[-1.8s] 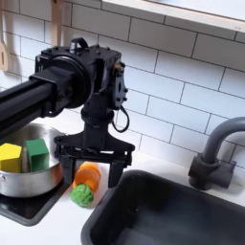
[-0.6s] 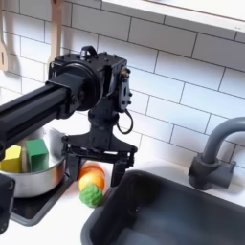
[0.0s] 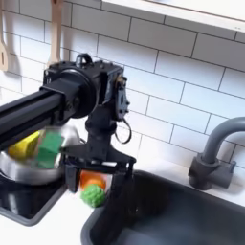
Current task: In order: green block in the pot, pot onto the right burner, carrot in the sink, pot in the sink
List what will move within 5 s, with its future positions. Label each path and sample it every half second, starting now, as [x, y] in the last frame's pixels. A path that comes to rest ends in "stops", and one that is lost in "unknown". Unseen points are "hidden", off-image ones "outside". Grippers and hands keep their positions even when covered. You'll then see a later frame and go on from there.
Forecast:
orange toy carrot: [93, 187] [86, 186] [84, 184] [97, 179] [110, 173] [138, 191] [145, 206] [147, 225] [150, 238] stops
steel pot: [38, 153] [37, 148] [36, 146] [32, 144] [28, 142] stops
green block: [50, 150] [52, 153] [52, 152] [47, 146] [41, 140] hidden hidden hidden hidden [41, 140] [41, 140]
yellow pentagonal block: [24, 146] [26, 150] [26, 150] [21, 147] [16, 145] hidden hidden hidden hidden [16, 145] [16, 145]
gripper: [91, 183] [83, 187] [84, 185] [92, 176] [111, 175] [140, 193] [146, 206] [147, 206] [130, 189] [94, 167] [74, 148]

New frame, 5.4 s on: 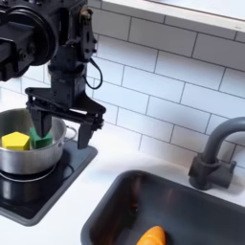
steel pot: [28, 142] [28, 142] [28, 142] [28, 142] [28, 142] [26, 145] [25, 157] [32, 160] [46, 166] [56, 174] [68, 181]
green block: [41, 140] [41, 140] [41, 140] [41, 140] [41, 140] [38, 143] [33, 153] [42, 156] [58, 161] [69, 168] [80, 175]
yellow pentagonal block: [16, 145] [16, 145] [16, 145] [16, 145] [16, 145] [15, 149] [18, 164] [27, 167] [43, 173] [54, 181] [65, 188]
gripper: [65, 131] [61, 133] [54, 131] [49, 138] [49, 144] [50, 149] [59, 159] [69, 163] [87, 166] [98, 175] [109, 182]

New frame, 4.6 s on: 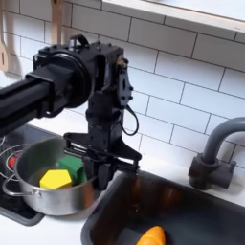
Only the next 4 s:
steel pot: [58, 176] [72, 183] [94, 188] [113, 192] [124, 198] [135, 211] [148, 225] [160, 228] [162, 229]
green block: [71, 170] [85, 176] [106, 181] [126, 186] [137, 193] [143, 205] [147, 216] [157, 220] [161, 220]
yellow pentagonal block: [56, 183] [69, 189] [90, 195] [108, 199] [119, 205] [125, 214] [133, 223] [142, 225] [143, 224]
gripper: [100, 177] [112, 183] [138, 189] [157, 197] [168, 205] [184, 225] [185, 227] [177, 221] [162, 208]

